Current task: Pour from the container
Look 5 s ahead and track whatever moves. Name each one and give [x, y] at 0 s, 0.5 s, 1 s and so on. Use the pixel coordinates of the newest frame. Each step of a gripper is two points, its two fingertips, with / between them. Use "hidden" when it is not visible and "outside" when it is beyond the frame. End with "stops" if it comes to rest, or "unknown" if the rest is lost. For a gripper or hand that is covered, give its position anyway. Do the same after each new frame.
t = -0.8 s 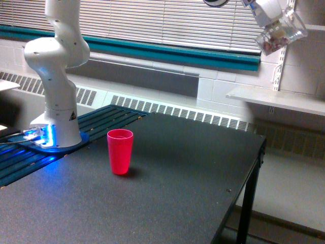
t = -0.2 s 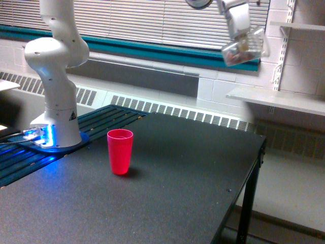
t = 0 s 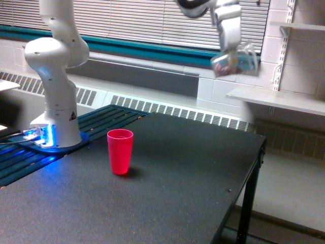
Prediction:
clear plastic cup: [235, 60] [218, 78] [203, 89] [186, 95] [167, 103] [150, 106] [134, 108] [124, 107] [115, 105] [110, 104] [108, 106]
red and white beads: [226, 68] [211, 85] [196, 97] [180, 103] [160, 110] [143, 112] [127, 113] [116, 111] [107, 108] [101, 108] [105, 111]
gripper: [233, 65]/[233, 65] [211, 92]/[211, 92] [203, 91]/[203, 91] [186, 100]/[186, 100] [167, 107]/[167, 107] [152, 106]/[153, 106] [135, 110]/[135, 110] [125, 109]/[126, 110] [116, 106]/[117, 106] [109, 106]/[110, 107] [108, 108]/[109, 108]

